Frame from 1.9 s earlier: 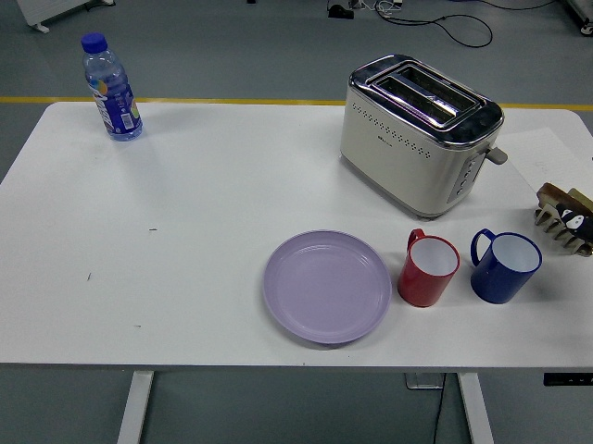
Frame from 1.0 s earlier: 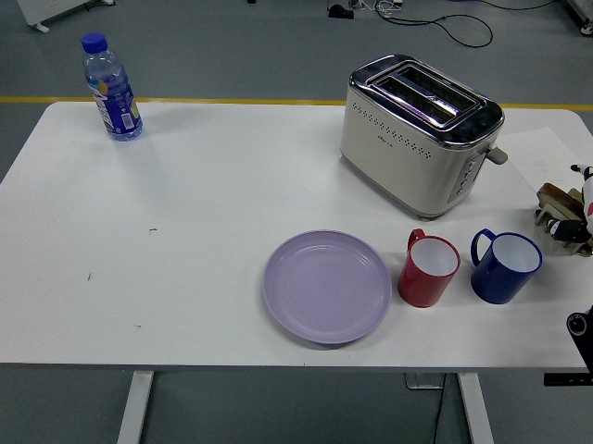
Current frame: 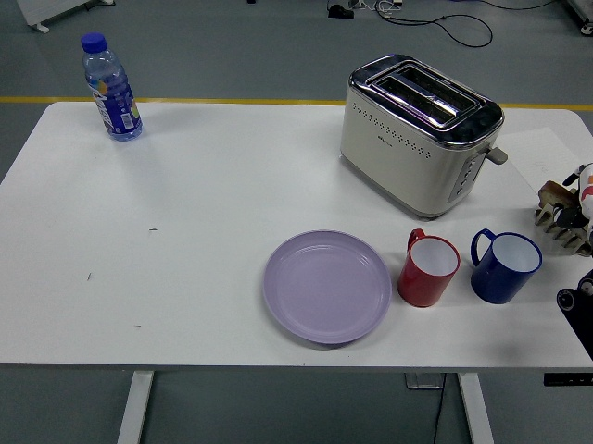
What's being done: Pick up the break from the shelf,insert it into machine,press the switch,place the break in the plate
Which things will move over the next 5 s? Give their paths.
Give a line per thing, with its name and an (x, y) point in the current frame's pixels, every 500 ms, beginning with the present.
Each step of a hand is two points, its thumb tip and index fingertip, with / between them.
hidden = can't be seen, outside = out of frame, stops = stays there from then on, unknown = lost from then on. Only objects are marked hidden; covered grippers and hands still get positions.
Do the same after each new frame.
slice of bread: (566, 208) (572, 185) (584, 102) (558, 26) (487, 23) (443, 47) (438, 60) (438, 75) (418, 93) (419, 98) (421, 99)
right robot hand: (558, 205)/(564, 184) (581, 168)/(584, 154) outside (582, 5)/(591, 0) (512, 2)/(522, 0) (459, 19)/(467, 10) (448, 31)/(455, 18) (446, 52)/(451, 36) (421, 75)/(439, 17) (470, 62)/(510, 4) (526, 88)/(547, 48)

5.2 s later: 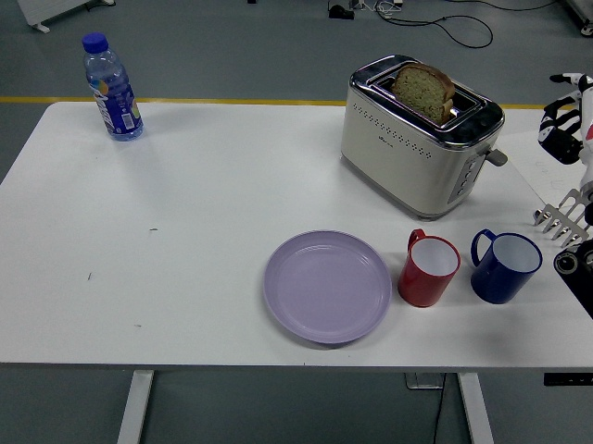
slice of bread: (421, 99) (421, 99) (421, 99) (420, 101) (418, 107) (416, 115) (421, 97) stops
grey toaster lever: (497, 156) (497, 156) (497, 156) (495, 160) (491, 165) (487, 173) (497, 156) stops
right robot hand: (547, 110)/(550, 79) (515, 152)/(509, 132) (509, 164)/(502, 148) (505, 171)/(496, 156) (505, 179)/(495, 166) (505, 189)/(495, 175) (547, 154)/(540, 139) (521, 137)/(552, 92) (485, 112)/(528, 59) (449, 77)/(481, 27) (417, 71)/(439, 25)

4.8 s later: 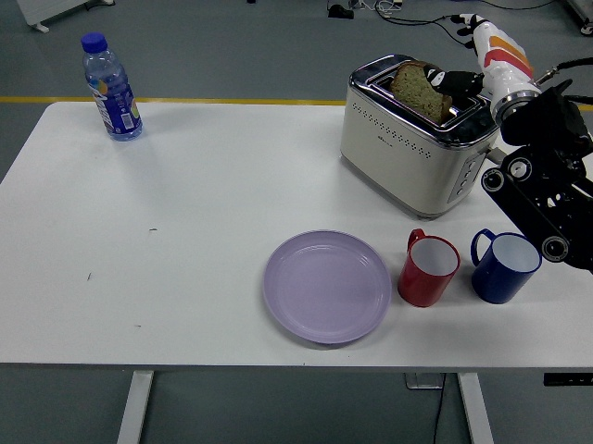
slice of bread: (421, 97) (421, 97) (421, 97) (421, 97) (421, 97) (420, 96) (420, 88) (431, 52) (435, 6) (397, 22) (358, 59)
right robot hand: (427, 68)/(451, 18) (405, 78)/(425, 35) (397, 92)/(415, 50) (396, 93)/(409, 56) (406, 90)/(418, 61) (409, 90)/(418, 64) (414, 76)/(420, 54) (430, 23)/(435, 6) outside (409, 0)/(422, 0) (376, 29)/(389, 21)

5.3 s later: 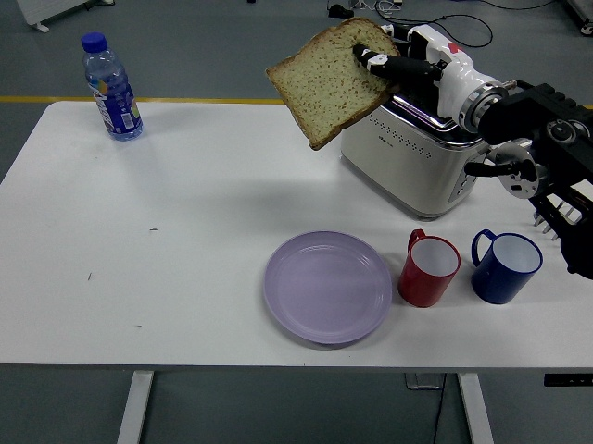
slice of bread: (335, 81) (329, 162) (324, 228) (323, 250) (320, 266) (317, 270) (318, 269) (319, 269) (321, 272) (323, 277) (323, 277)
right robot hand: (356, 47)/(369, 34) (346, 129)/(359, 114) (337, 196)/(348, 180) (332, 218)/(342, 200) (325, 234)/(334, 214) (323, 239)/(332, 218) (322, 240)/(329, 217) (319, 239)/(320, 212) (316, 206)/(311, 164) (357, 147)/(354, 95) (537, 46)/(535, 8)

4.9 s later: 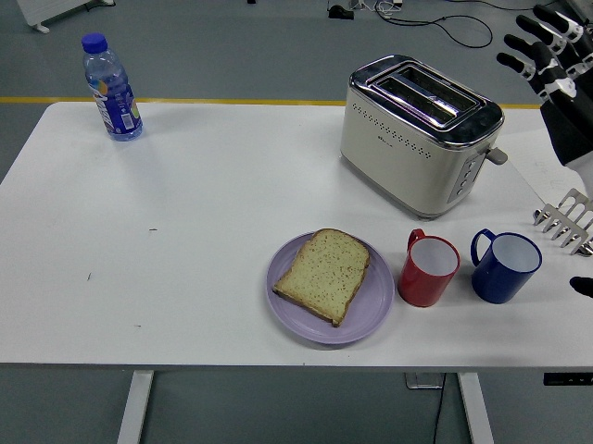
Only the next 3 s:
robot's right hand: (527, 32) outside outside outside outside outside outside

